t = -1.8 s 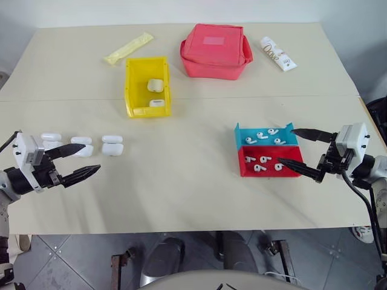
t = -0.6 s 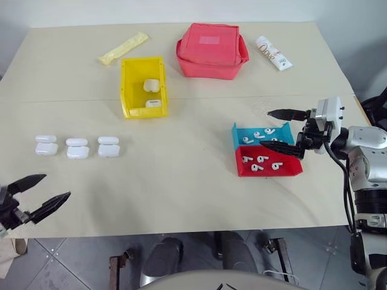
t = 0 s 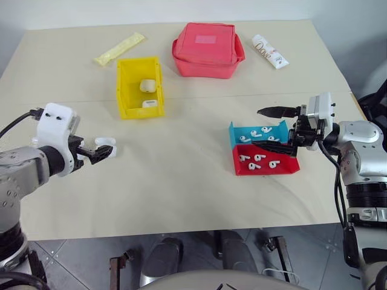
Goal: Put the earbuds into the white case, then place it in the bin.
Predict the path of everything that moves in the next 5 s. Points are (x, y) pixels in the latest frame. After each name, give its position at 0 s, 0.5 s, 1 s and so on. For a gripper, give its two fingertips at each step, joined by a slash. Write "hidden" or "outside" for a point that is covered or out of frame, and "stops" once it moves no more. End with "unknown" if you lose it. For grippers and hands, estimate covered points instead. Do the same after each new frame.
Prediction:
white earbud charging case: (106, 147) (106, 147) (106, 147) (106, 148) (108, 148) (143, 135) (190, 146) (211, 159) (210, 160) (209, 162) (210, 163)
white wireless earbud: (274, 164) (275, 164) (275, 164) hidden hidden hidden (283, 167) stops
white wireless earbud: (255, 134) (256, 135) (256, 134) (255, 134) (254, 134) (255, 134) (261, 136) stops
left gripper: (90, 140)/(113, 147) (97, 145)/(120, 151) (98, 147)/(121, 152) (98, 150)/(123, 153) (99, 150)/(123, 154) (136, 137)/(155, 146) (185, 141)/(199, 161) (207, 149)/(217, 175) (206, 151)/(217, 176) stops
right gripper: (257, 112)/(251, 142) (258, 119)/(252, 148) (257, 123)/(251, 151) (257, 126)/(250, 155) (256, 127)/(250, 157) (261, 128)/(254, 157) (282, 139)/(266, 165) (307, 167)/(289, 187) (302, 173)/(289, 190) (288, 162)/(281, 178) (284, 158)/(279, 174)

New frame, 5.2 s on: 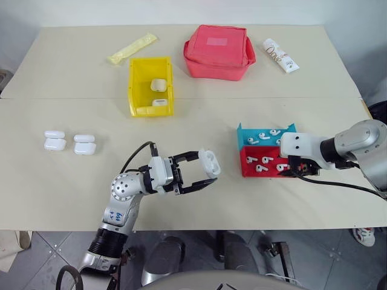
white earbud charging case: (210, 164) (209, 166) (209, 166) (210, 167) (213, 165) (215, 163) (221, 159) (222, 157) (223, 156) (227, 158) (222, 153)
white wireless earbud: (282, 167) (281, 167) (281, 167) (282, 167) (272, 159) (261, 151) (245, 140) (230, 141) (227, 144) (231, 148) (226, 146)
left gripper: (205, 154)/(218, 178) (203, 156)/(216, 181) (203, 156)/(216, 181) (204, 158)/(218, 182) (207, 156)/(221, 180) (210, 154)/(224, 178) (217, 149)/(228, 177) (219, 145)/(227, 177) (220, 145)/(228, 176) (224, 147)/(232, 177) (218, 143)/(228, 172)
right gripper: (284, 159)/(278, 174) (282, 161)/(277, 175) (282, 163)/(277, 172) (282, 164)/(279, 172) (272, 155)/(269, 164) (261, 146)/(258, 156) (242, 133)/(239, 143) (227, 135)/(224, 145) (225, 138)/(222, 148) (229, 142)/(226, 153) (228, 139)/(224, 158)

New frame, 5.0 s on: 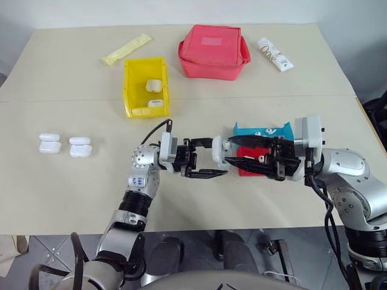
white earbud charging case: (222, 153) (215, 146) (206, 150) (198, 154) (191, 157) (191, 157) (190, 158) (190, 157) (190, 157) (191, 156) (198, 150)
white wireless earbud: (226, 146) (219, 139) (211, 143) (202, 147) (195, 150) (195, 150) (194, 150) (194, 150) (194, 149) (195, 148) (201, 143)
white wireless earbud: (259, 135) (262, 136) (261, 136) (261, 136) (259, 135) (257, 135) (256, 134) (254, 133) (251, 125) (248, 117) (237, 119)
left gripper: (218, 143)/(228, 172) (210, 137)/(223, 164) (202, 141)/(215, 168) (194, 145)/(207, 173) (187, 148)/(201, 176) (186, 148)/(201, 176) (185, 149)/(201, 176) (185, 149)/(201, 176) (186, 148)/(201, 174) (187, 148)/(201, 173) (193, 142)/(207, 168)
right gripper: (228, 139)/(224, 158) (251, 121)/(242, 158) (259, 121)/(250, 150) (267, 121)/(259, 141) (268, 120)/(261, 135) (263, 123)/(257, 137) (259, 126)/(254, 138) (254, 128)/(251, 136) (250, 121)/(248, 129) (246, 114)/(244, 121) (235, 115)/(233, 124)

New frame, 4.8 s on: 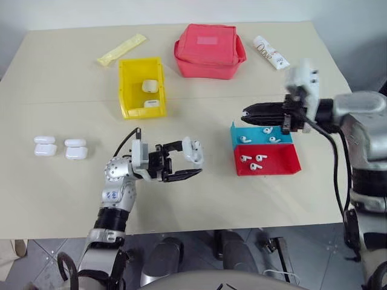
white earbud charging case: (193, 152) (205, 146) (209, 143) (211, 144) (211, 145) (210, 145) (210, 145) (212, 141) (218, 149) (224, 156) (227, 159)
white wireless earbud: (197, 146) (208, 139) (214, 135) (216, 136) (216, 137) (215, 138) (214, 139) (216, 136) hidden hidden hidden
white wireless earbud: (245, 114) (225, 128) (213, 137) (215, 144) (217, 147) (215, 148) (215, 149) (216, 147) hidden hidden hidden
left gripper: (189, 145)/(203, 170) (201, 138)/(213, 165) (206, 135)/(217, 162) (207, 136)/(218, 164) (208, 137)/(218, 165) (207, 137)/(216, 164) (207, 137)/(215, 163) (209, 133)/(215, 159) (206, 129)/(210, 153) (203, 125)/(205, 147) (206, 129)/(206, 150)
right gripper: (243, 110)/(241, 118) (224, 123)/(220, 132) (212, 132)/(209, 141) (213, 139)/(210, 148) (215, 142)/(212, 152) (215, 141)/(211, 153) (232, 134)/(228, 143) (239, 121)/(237, 125) (243, 121)/(241, 125) (247, 121)/(246, 125) (259, 124)/(254, 132)

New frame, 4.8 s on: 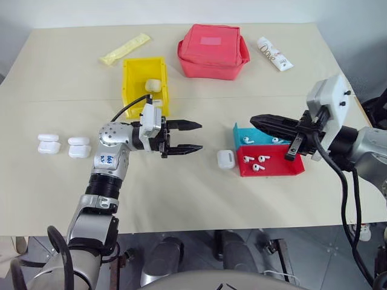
white earbud charging case: (226, 159) (228, 159) (229, 159) (230, 159) (231, 159) (231, 160) (233, 160) (236, 156) (225, 147) (205, 142) (201, 144)
left gripper: (202, 126)/(203, 147) (211, 134)/(211, 154) (221, 142)/(220, 161) (226, 147)/(224, 167) (234, 149)/(232, 172) (235, 150)/(234, 172) (236, 150)/(238, 172) (238, 147)/(238, 165) (227, 138)/(228, 157) (202, 132)/(212, 153) (193, 133)/(213, 154)
right gripper: (252, 117)/(250, 121) (270, 135)/(262, 148) (289, 153)/(273, 174) (300, 166)/(279, 192) (299, 169)/(278, 195) (300, 171)/(279, 197) (302, 172)/(280, 198) (302, 173)/(279, 199) (303, 172)/(280, 197) (305, 169)/(283, 195) (306, 163)/(289, 192)

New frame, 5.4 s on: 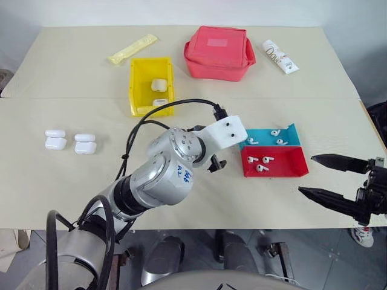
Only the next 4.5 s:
white earbud charging case: (198, 145) (197, 146) (198, 146) (198, 146) (198, 146) (198, 146) (197, 147) (185, 88) (155, 93) (143, 96)
left gripper: (187, 134)/(213, 156) (190, 131)/(210, 156) (203, 133)/(199, 162) (202, 138)/(189, 163) (202, 138)/(191, 161) (205, 138)/(195, 162) (202, 138)/(195, 158) (184, 78)/(192, 99) (152, 84)/(166, 101) (160, 58)/(174, 87)
right gripper: (311, 158)/(298, 188) (302, 154)/(292, 183) (303, 160)/(286, 187) (301, 165)/(281, 191) (297, 175)/(275, 200) (296, 180)/(273, 205) (298, 178)/(275, 204) (301, 157)/(278, 185) (298, 158)/(277, 185) (299, 145)/(281, 177)

